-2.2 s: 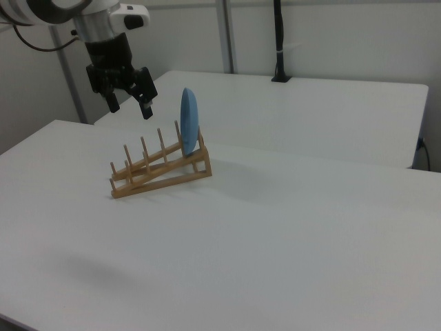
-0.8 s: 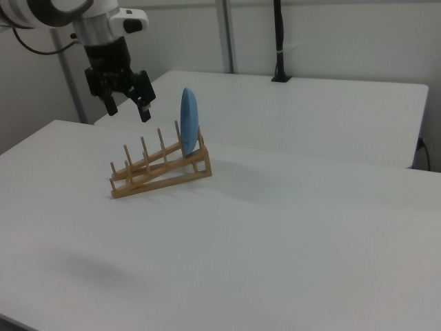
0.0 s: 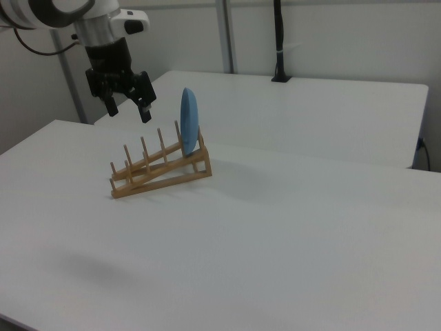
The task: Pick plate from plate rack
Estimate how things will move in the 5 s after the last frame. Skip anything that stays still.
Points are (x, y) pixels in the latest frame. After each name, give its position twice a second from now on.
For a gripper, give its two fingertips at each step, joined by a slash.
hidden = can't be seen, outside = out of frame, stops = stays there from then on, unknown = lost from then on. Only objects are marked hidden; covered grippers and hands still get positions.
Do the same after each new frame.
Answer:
gripper: (147, 121)/(117, 115) (155, 126)/(119, 125) (183, 107)/(151, 106) (202, 103)/(174, 98) (201, 111)/(183, 105) (197, 109)/(193, 108) (196, 111)/(196, 111) (195, 113)/(195, 113) (201, 106)/(189, 103) (204, 105)/(184, 100) (203, 102)/(182, 97)

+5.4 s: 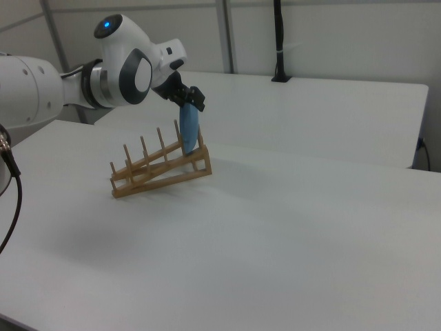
blue plate: (189, 121) (187, 108) (184, 94) (180, 92) (166, 139) (151, 185) (154, 213) (162, 235) (163, 243) stops
gripper: (203, 109)/(184, 105) (194, 115)/(190, 114) (193, 113)/(191, 112) (196, 94)/(194, 94) (186, 129)/(184, 128) (180, 183)/(177, 182) (192, 230)/(190, 229) (194, 247)/(191, 245) (199, 257)/(186, 249) (208, 212)/(176, 195) (154, 136)/(129, 118)

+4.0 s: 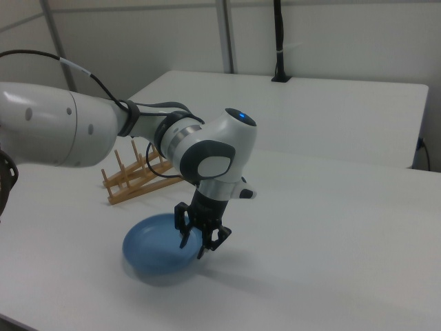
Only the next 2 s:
gripper: (200, 257)/(185, 248) (207, 208)/(175, 192) (151, 134)/(127, 116) (128, 124)/(106, 110) (155, 115)/(124, 109)

